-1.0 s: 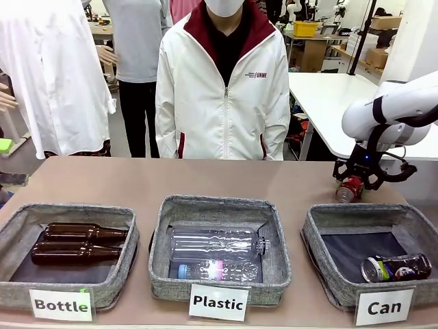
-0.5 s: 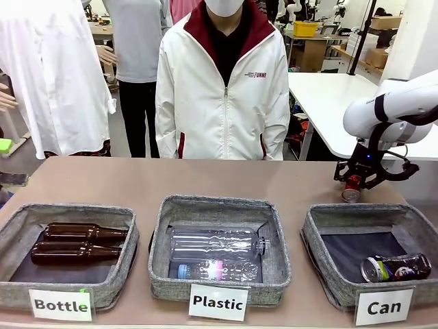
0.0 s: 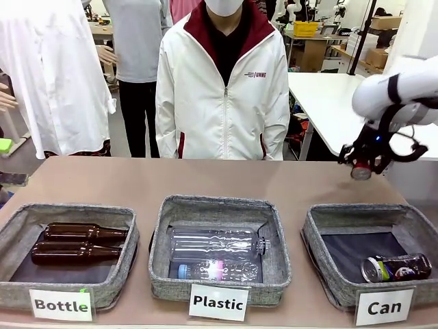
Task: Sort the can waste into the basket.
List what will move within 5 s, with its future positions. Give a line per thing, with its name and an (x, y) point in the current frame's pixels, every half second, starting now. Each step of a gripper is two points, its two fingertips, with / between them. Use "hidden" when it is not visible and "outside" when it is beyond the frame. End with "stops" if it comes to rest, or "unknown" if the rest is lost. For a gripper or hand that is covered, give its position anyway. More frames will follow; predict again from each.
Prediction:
red soda can: (362, 168) (390, 184) (417, 200) (434, 209) (431, 210) (416, 224) (371, 265) (368, 261) stops
black Pepsi can: (396, 268) (396, 268) (396, 268) (396, 268) (396, 268) (393, 264) (381, 247) (376, 241) stops
robot's right gripper: (353, 177)/(353, 177) (354, 162)/(354, 162) (415, 223)/(415, 223) outside outside (426, 226)/outside (412, 215)/(433, 235) (387, 193)/(400, 184) (373, 146)/(388, 110) stops

